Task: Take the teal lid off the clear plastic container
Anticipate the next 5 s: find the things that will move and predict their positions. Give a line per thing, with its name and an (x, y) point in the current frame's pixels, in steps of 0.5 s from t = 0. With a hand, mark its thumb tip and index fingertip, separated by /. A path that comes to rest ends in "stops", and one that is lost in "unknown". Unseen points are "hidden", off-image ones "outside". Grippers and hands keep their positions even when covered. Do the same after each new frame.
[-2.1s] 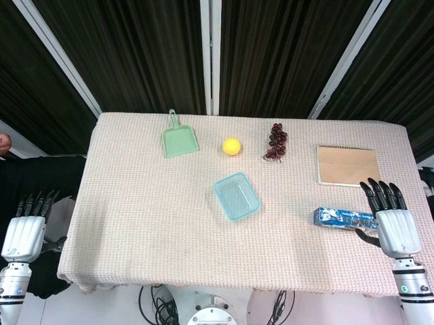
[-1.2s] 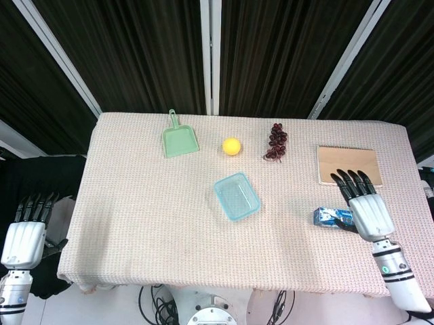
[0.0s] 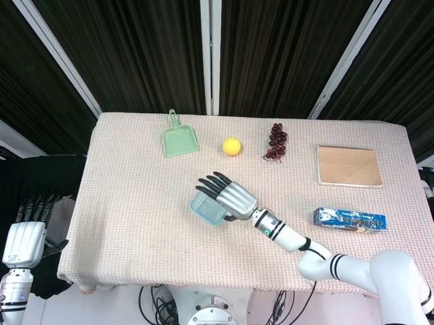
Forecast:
teal plastic lid: (213, 203) (212, 203) (213, 203) (218, 209) (222, 214) (217, 212) (207, 207) (207, 207) (207, 207) (208, 207) (211, 206)
clear plastic container: (213, 204) (212, 204) (213, 204) (218, 210) (222, 215) (217, 213) (207, 207) (207, 207) (207, 207) (208, 207) (211, 207)
left robot hand: (68, 241)/(59, 196) (68, 242)/(58, 197) (68, 242)/(58, 197) (70, 240)/(62, 196) (74, 238)/(68, 194) (87, 235)/(84, 191) (114, 227)/(121, 183) (174, 224)/(195, 183) (190, 224)/(212, 186) (195, 225)/(214, 186) (197, 224)/(214, 185)
right robot hand: (224, 218)/(195, 187) (216, 209)/(195, 180) (213, 181)/(195, 165) (229, 191)/(212, 172) (247, 212)/(227, 184) (245, 226)/(221, 191) (231, 219)/(206, 185) (290, 210)/(279, 165) (295, 214)/(287, 169) (288, 221)/(278, 177) (271, 228)/(258, 191)

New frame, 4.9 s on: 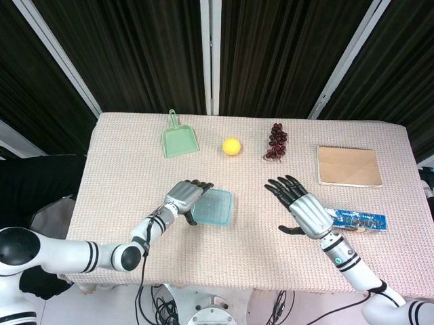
teal plastic lid: (210, 207) (212, 206) (214, 206) (214, 206) (214, 205) (215, 206) (214, 205) (213, 201) (223, 192) (258, 175) (274, 180)
left robot hand: (197, 224)/(214, 185) (199, 223)/(214, 186) (200, 223)/(216, 186) (200, 223)/(216, 186) (200, 223)/(216, 186) (201, 225)/(216, 187) (203, 226)/(217, 185) (199, 223)/(215, 182) (188, 217)/(202, 175) (158, 204)/(165, 159) (122, 202)/(119, 156)
right robot hand: (279, 227)/(264, 186) (242, 230)/(231, 213) (229, 229)/(218, 214) (227, 228)/(217, 212) (227, 226)/(216, 209) (226, 223)/(217, 207) (224, 218)/(216, 207) (224, 216)/(218, 205) (235, 208)/(231, 198) (266, 193)/(265, 182) (285, 198)/(280, 173)

